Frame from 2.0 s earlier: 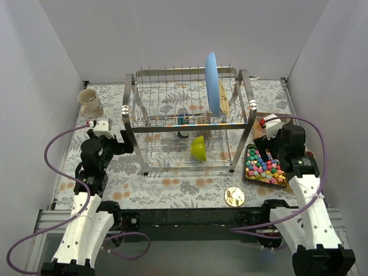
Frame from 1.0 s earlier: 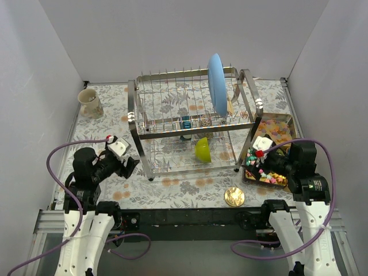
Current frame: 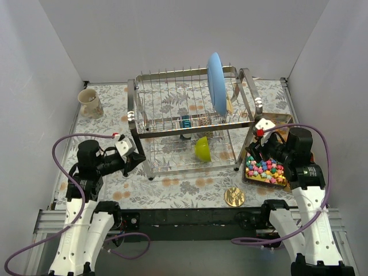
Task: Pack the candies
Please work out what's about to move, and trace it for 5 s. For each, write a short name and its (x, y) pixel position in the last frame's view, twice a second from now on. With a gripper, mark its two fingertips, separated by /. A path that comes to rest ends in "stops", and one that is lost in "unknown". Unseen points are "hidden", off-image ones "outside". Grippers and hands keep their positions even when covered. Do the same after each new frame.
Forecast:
metal dish rack: (193, 121) (186, 112) (178, 101) (169, 89) (165, 83) (165, 83) (166, 80) (169, 77) stops
robot's left gripper: (145, 156)/(145, 157) (145, 142)/(146, 143) (142, 130)/(143, 131) (134, 118)/(135, 119) (127, 109)/(128, 110) (128, 117)/(129, 118) (125, 124)/(126, 124) (126, 130)/(127, 131) (128, 137)/(136, 145) stops
robot's right gripper: (246, 147)/(255, 137) (240, 139)/(246, 132) (229, 129)/(234, 123) (219, 117)/(225, 111) (218, 97)/(224, 92) (203, 122)/(203, 122) (201, 106)/(201, 106) (205, 104)/(206, 102) (249, 133)/(255, 123) (276, 144)/(285, 134) (274, 147)/(283, 137)

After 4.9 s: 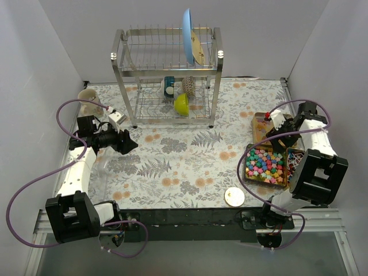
tin of colourful star candies: (265, 166) (265, 166) (265, 166) (257, 167) (242, 168) (234, 167) (230, 167) (229, 167) (192, 162) (181, 152) (178, 150)
tin of orange gummy candies: (274, 131) (274, 131) (271, 131) (259, 131) (240, 132) (235, 133) stops
robot's left gripper: (130, 138)/(138, 144) (127, 137)/(136, 143) (126, 137)/(135, 144) (124, 138)/(134, 145) (124, 141)/(134, 148) (124, 141)/(134, 148) (124, 141)/(134, 148) (124, 142)/(134, 149) (123, 142)/(134, 149) (123, 143)/(134, 150) (127, 138)/(138, 146)
robot's right gripper: (274, 150)/(284, 140) (270, 148)/(275, 137) (267, 150)/(269, 141) (246, 149)/(246, 147) (223, 151)/(223, 150) (215, 149)/(216, 144) (220, 142)/(220, 142) (214, 165)/(214, 165) (179, 156)/(179, 156) (169, 140)/(169, 140) (208, 132)/(210, 127)

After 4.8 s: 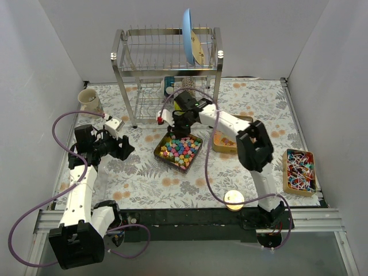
tin of orange gummy candies: (233, 134) (233, 134) (233, 134) (233, 134) (232, 134) (230, 136) (226, 137) stops
tin of lollipops: (300, 172) (300, 172) (300, 171) (296, 164) (285, 156) (272, 154) (264, 156) stops
robot's left gripper: (123, 141)/(134, 148) (129, 137)/(139, 145) (129, 137)/(140, 145) (129, 138)/(140, 145) (129, 138)/(140, 146) (129, 139)/(140, 146) (129, 139)/(140, 146) (113, 142)/(127, 148) (92, 145)/(108, 150) (82, 159)/(96, 163) (85, 164)/(95, 168)
robot's right gripper: (177, 138)/(177, 134) (255, 136)/(260, 133) (285, 161)/(292, 160) (287, 160)/(287, 160) (265, 151)/(265, 151) (258, 160)/(259, 159) (249, 165)/(250, 163) (242, 149)/(243, 142) (231, 150)/(236, 140) (226, 152)/(229, 142) (225, 153)/(228, 143)

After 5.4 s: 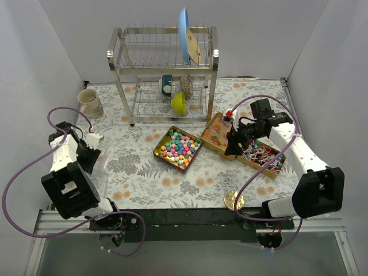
clear round jar: (90, 178) (95, 171) (110, 164) (167, 177) (197, 187) (200, 187) stops
clear plastic scoop: (103, 170) (113, 166) (118, 163) stops
robot's left gripper: (83, 169)/(91, 173) (89, 173)/(90, 173) (100, 143)/(101, 144) (169, 169)/(170, 170) (197, 177)/(198, 178) (195, 176)/(196, 178) (185, 154)/(191, 166) (114, 131)/(126, 137) (112, 141)/(123, 145) (113, 147)/(121, 150) (109, 148)/(111, 149)
robot's right gripper: (224, 153)/(228, 144) (223, 148)/(226, 139) (226, 138)/(233, 131) (234, 135)/(243, 128) (248, 135)/(259, 130) (247, 135)/(259, 130) (247, 136)/(259, 131) (244, 139)/(254, 133) (240, 139)/(250, 134) (238, 134)/(247, 130) (238, 136)/(247, 131)

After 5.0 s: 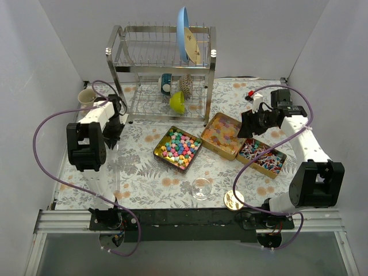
clear plastic scoop: (116, 163) (113, 169) (127, 153) (142, 145) (142, 137) (143, 135) (145, 135) (159, 140) (204, 140) (195, 134) (182, 143)
robot's left gripper: (110, 148)/(112, 149) (106, 155)/(108, 155) (117, 141)/(118, 141) (129, 136)/(129, 135) (129, 131)/(129, 130) (129, 130)/(129, 129) (130, 131)/(130, 130) (125, 128)/(128, 124) (127, 143)/(132, 139) (141, 158)/(142, 157) (145, 160)/(145, 159)
robot's right gripper: (238, 135)/(247, 131) (240, 137)/(249, 130) (210, 129)/(222, 111) (174, 144)/(181, 124) (159, 153)/(163, 132) (154, 146)/(159, 131) (156, 138)/(158, 132) (178, 144)/(179, 137) (226, 146)/(227, 139) (213, 126)/(212, 120) (209, 128)/(206, 123)

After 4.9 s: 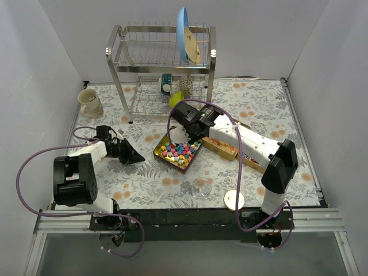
clear plastic scoop: (183, 143) (176, 148) (175, 148) (175, 149) (175, 149) (174, 148) (167, 150) (164, 152) (167, 152) (171, 152) (175, 153)
robot's left gripper: (144, 159)/(145, 159) (149, 159)/(149, 158) (150, 159)/(150, 159) (151, 158)/(151, 157) (152, 160)/(153, 159) (154, 159)/(155, 158) (155, 160)/(156, 159) (155, 160)/(156, 159) (155, 159)/(156, 159) (155, 155)/(157, 154) (153, 152)/(155, 151)
robot's right gripper: (209, 128)/(206, 123) (206, 131)/(203, 126) (206, 131)/(202, 126) (201, 136)/(197, 132) (208, 137)/(205, 132) (203, 140)/(201, 135) (196, 150)/(194, 146) (190, 151)/(189, 146) (191, 157)/(192, 152) (194, 159)/(194, 154) (195, 161)/(196, 156)

